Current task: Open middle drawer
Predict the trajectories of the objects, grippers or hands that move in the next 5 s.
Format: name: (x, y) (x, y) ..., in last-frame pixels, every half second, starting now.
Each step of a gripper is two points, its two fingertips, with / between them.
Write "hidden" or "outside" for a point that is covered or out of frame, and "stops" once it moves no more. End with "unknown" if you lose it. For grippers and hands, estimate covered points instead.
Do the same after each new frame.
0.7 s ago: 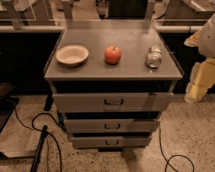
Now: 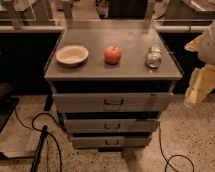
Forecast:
robot gripper: (185, 48)/(187, 105) (179, 66)/(181, 123) (178, 72)/(179, 129) (166, 90)/(168, 144) (159, 100)/(161, 152) (154, 107)/(155, 156) (151, 112)/(150, 158) (148, 116)/(145, 158) (145, 117)/(139, 156) (145, 118)/(139, 158) (139, 123)/(134, 160)

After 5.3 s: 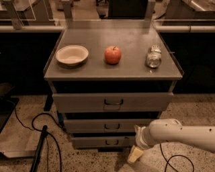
gray drawer with black handle: (112, 126) (112, 126) (112, 126) (112, 126) (112, 126) (112, 126) (112, 126) (112, 130) (113, 134) stops
robot gripper: (135, 126)/(129, 162) (135, 125)/(129, 161) (134, 122)/(126, 156) (134, 117)/(126, 150) (132, 116)/(124, 147) (130, 116)/(122, 145) (128, 116)/(121, 146) (126, 121)/(122, 154) (125, 128)/(122, 162) (126, 128)/(123, 163) (128, 130)/(123, 164)

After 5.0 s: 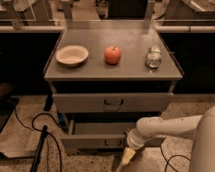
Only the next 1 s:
gray drawer with black handle: (113, 135) (113, 138) (113, 145)
robot gripper: (128, 130)/(123, 164) (130, 134)/(126, 168) (134, 142)/(132, 171)

